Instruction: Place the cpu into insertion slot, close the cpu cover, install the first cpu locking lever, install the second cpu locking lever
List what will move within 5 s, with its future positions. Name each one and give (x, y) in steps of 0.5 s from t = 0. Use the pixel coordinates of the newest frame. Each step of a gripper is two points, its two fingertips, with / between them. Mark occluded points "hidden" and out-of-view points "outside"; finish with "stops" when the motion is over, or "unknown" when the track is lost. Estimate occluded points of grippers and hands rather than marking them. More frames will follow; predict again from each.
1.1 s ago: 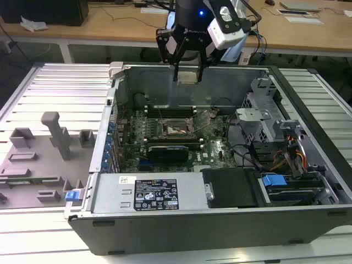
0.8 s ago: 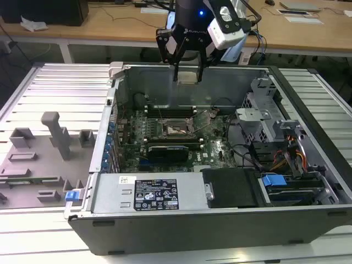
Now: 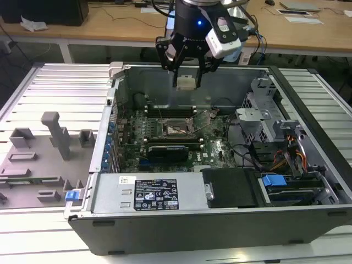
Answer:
silver CPU chip: (186, 83) (186, 86) (186, 89) (186, 91) (185, 94) (186, 95) (186, 96) (186, 97) (186, 99) (185, 100) (186, 102)
gripper: (196, 83)/(177, 82) (194, 89)/(175, 88) (194, 94)/(176, 92) (195, 96)/(176, 93) (195, 98)/(178, 93) (196, 99)/(179, 93) (196, 100)/(180, 93) (196, 102)/(181, 93) (196, 104)/(182, 94) (195, 106)/(183, 96) (195, 108)/(184, 98)

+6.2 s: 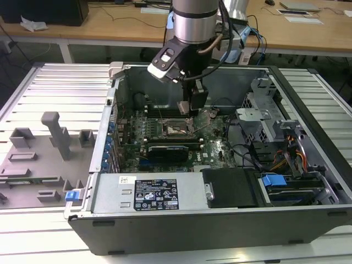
silver CPU chip: (186, 107) (186, 110) (185, 113) (184, 115) (183, 116) (182, 118) (180, 119) (179, 120) (178, 122) (177, 124) (177, 126)
gripper: (192, 115)/(188, 103) (190, 118)/(187, 106) (187, 120)/(185, 108) (186, 122)/(184, 110) (185, 123)/(183, 112) (183, 125)/(181, 114) (181, 127)/(180, 115) (180, 127)/(178, 116) (179, 129)/(177, 117) (178, 131)/(177, 119) (178, 132)/(177, 121)

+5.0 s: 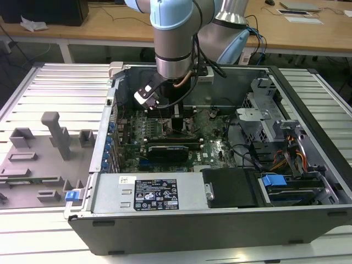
gripper: (178, 132)/(177, 121) (177, 133)/(177, 122) (177, 134)/(176, 123) (177, 134)/(176, 123) (177, 135)/(176, 121) (178, 133)/(176, 120) (178, 132)/(177, 119) (178, 131)/(177, 120) (177, 129)/(177, 124) (177, 126)/(177, 126) (177, 125)/(177, 125)

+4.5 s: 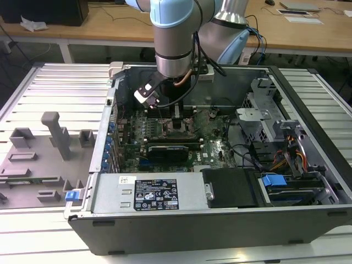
gripper: (177, 126)/(177, 126) (177, 125)/(177, 125) (178, 122)/(178, 121) (178, 118)/(178, 117) (177, 118)/(177, 117) (176, 118)/(176, 118) (179, 117)/(179, 117) (179, 113)/(179, 113) stops

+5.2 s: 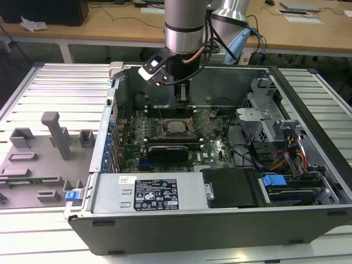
gripper: (180, 113)/(180, 113) (188, 113)/(188, 113) (194, 113)/(194, 113) (199, 113)/(199, 113) (203, 113)/(203, 113) (206, 113)/(206, 113) (210, 113)/(210, 113) (215, 113)/(215, 113) (215, 115)/(215, 115) stops

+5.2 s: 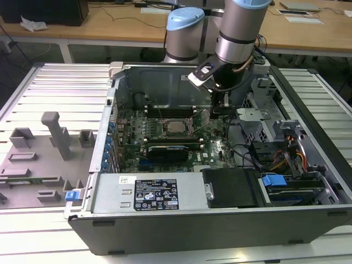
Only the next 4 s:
metal CPU socket cover: (200, 121) (199, 121) (198, 120) (197, 119) (195, 118) (193, 118) (191, 118) (185, 122) (179, 126)
gripper: (213, 117)/(213, 117) (210, 117)/(210, 117) (210, 117)/(210, 117) (207, 117)/(207, 117) (203, 117)/(203, 117) (201, 117)/(201, 117) (200, 117)/(200, 117) (196, 117)/(196, 117) (195, 117)/(195, 117)

